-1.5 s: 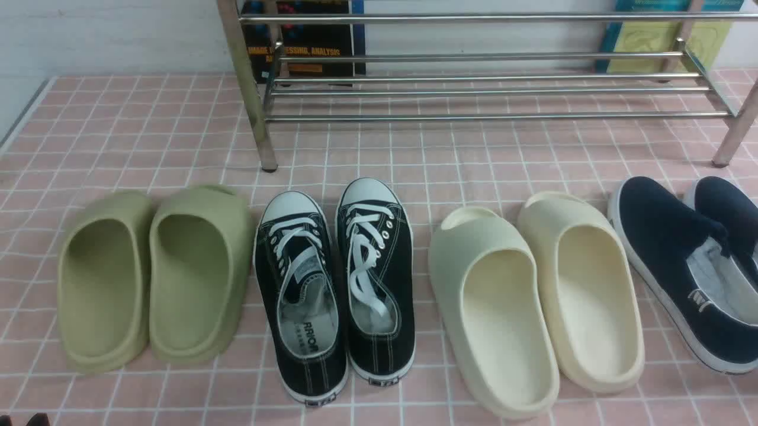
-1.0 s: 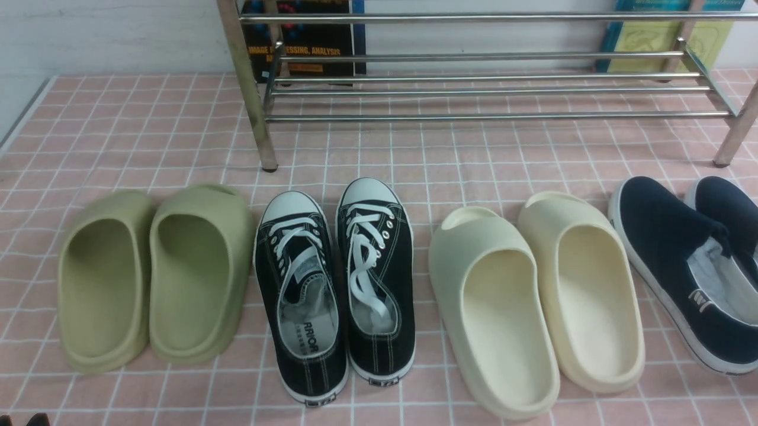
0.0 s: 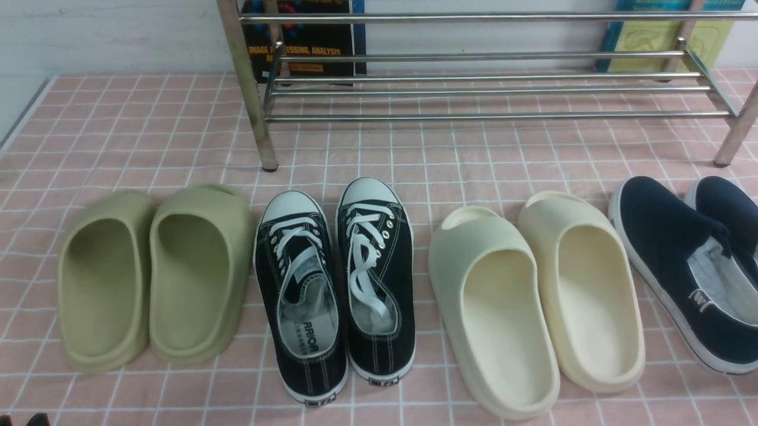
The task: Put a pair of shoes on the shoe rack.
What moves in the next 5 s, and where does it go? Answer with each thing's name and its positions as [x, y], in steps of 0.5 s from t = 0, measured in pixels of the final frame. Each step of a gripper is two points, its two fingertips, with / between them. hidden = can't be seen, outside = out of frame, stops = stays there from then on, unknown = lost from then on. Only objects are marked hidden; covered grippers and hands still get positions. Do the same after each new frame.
black lace-up sneaker: [301, 298] [301, 298] [301, 298] [301, 298] [299, 253] [297, 207] [297, 165] [304, 138] [311, 111] [316, 91] [314, 96]
robot's left gripper: [7, 425]/[42, 424] outside/[96, 408] [29, 376]/[37, 368] outside [229, 308]/[294, 315] [291, 321]/[297, 321] [257, 149]/[259, 149] [294, 126]/[295, 126] [311, 81]/[313, 81] [299, 81]/[316, 77] [250, 112]/[286, 109]

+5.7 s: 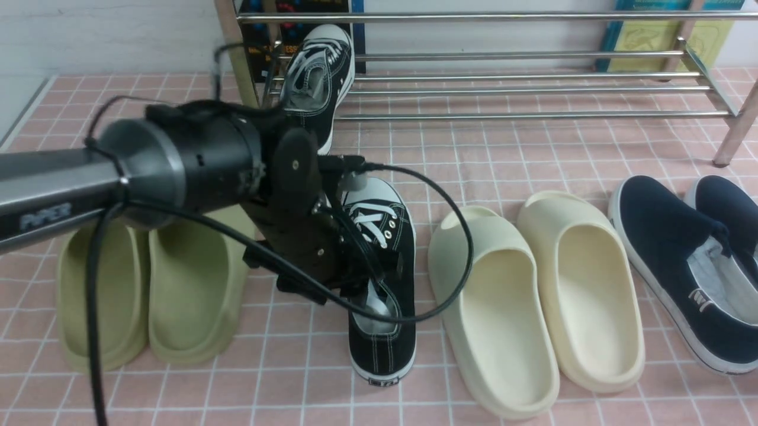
black lace-up sneaker: [378, 280] [374, 271] [389, 175] [380, 105] [383, 93] stops
robot's left gripper: [347, 297]/[383, 299] [368, 283]/[369, 283] [372, 158]/[373, 158] [382, 91]/[384, 91] [376, 73]/[381, 71] [343, 61]/[375, 54] outside [75, 185]/[76, 185] [0, 253]/[1, 253] outside [18, 422]/[19, 422]

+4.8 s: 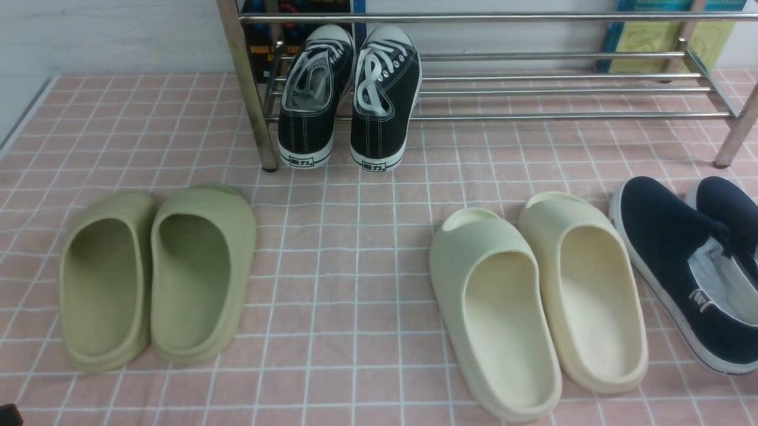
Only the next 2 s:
robot's left gripper: [4, 411]/[5, 411] [25, 424]/[26, 424] stops

